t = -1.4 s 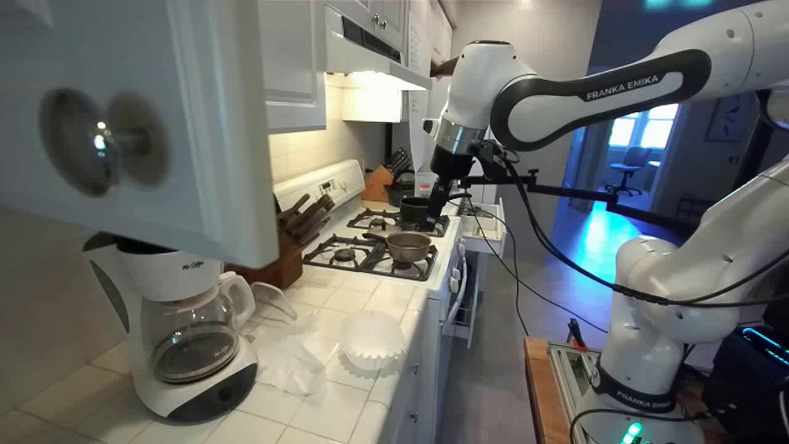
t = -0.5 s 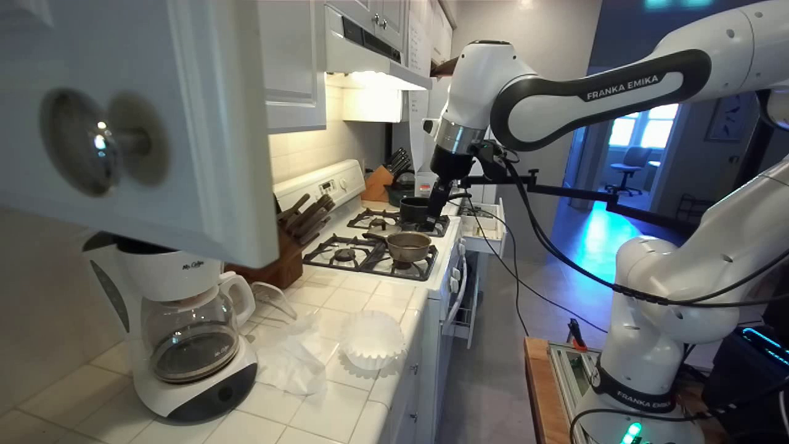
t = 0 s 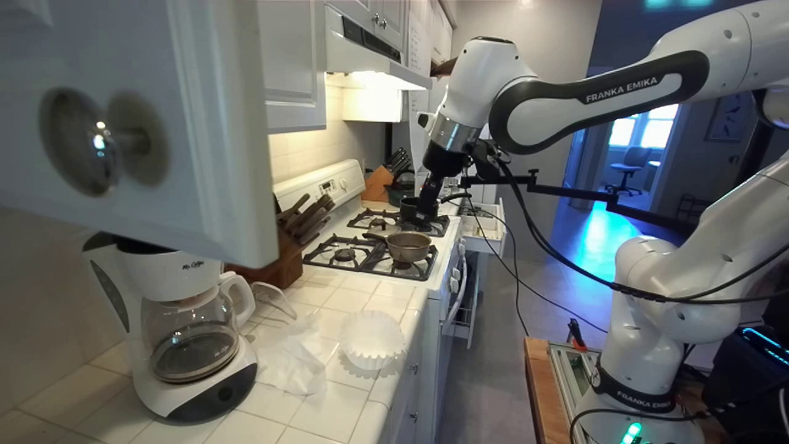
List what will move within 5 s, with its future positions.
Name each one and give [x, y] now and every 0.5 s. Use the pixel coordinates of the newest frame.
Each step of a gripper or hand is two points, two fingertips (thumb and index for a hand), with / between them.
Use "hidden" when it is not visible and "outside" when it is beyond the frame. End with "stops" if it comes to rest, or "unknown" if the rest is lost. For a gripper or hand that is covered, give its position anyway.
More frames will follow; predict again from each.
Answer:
human hand: outside outside outside outside outside outside outside [778, 274]/[775, 288] [781, 258]/[782, 270] [784, 246]/[788, 257] [786, 248]/[788, 257]
gripper: [424, 206]/[417, 224] [367, 201]/[366, 230] [300, 171]/[303, 212] [256, 132]/[260, 181] [252, 131]/[254, 180] [238, 137]/[243, 191] [226, 156]/[235, 212] [213, 177]/[225, 232] [205, 206]/[223, 259] stops

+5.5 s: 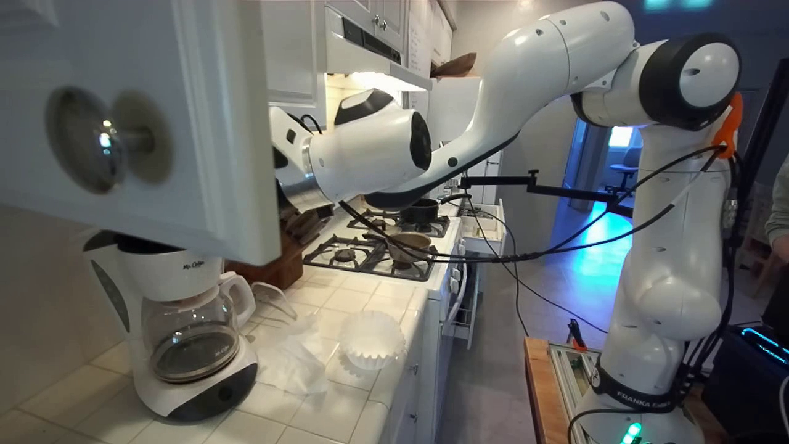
gripper: [188, 180]/[204, 237] [181, 168]/[196, 224] [170, 183]/[187, 238] [160, 155]/[173, 213] [146, 139]/[156, 200] [99, 98]/[109, 173] [146, 174]/[157, 223] [162, 253]/[169, 269] [167, 241]/[167, 242] [175, 220]/[175, 221] [176, 205]/[176, 206]

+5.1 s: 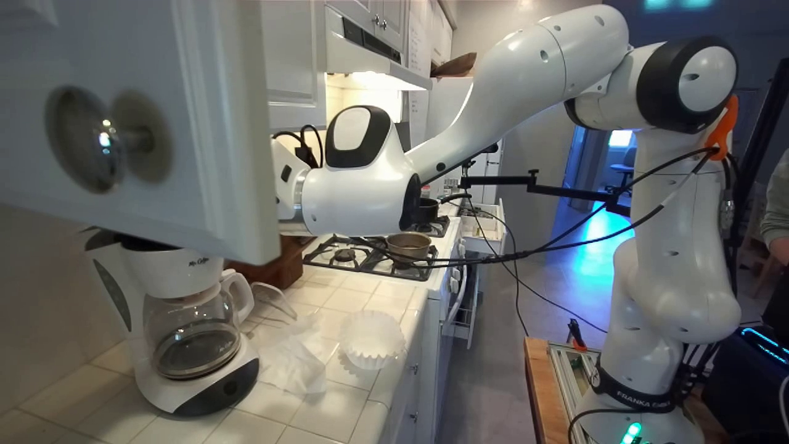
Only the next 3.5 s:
human hand: [783, 252]/[787, 263] [781, 250]/[785, 263] [779, 252]/[784, 265] [780, 245]/[785, 258] [780, 238]/[785, 251] [780, 234]/[785, 247] outside outside
gripper: [176, 204]/[176, 205] [173, 185]/[173, 186] [173, 155]/[173, 156] [174, 149]/[174, 149] [175, 165]/[175, 166] [203, 203]/[205, 210] [258, 180]/[266, 216] [320, 169]/[319, 206]

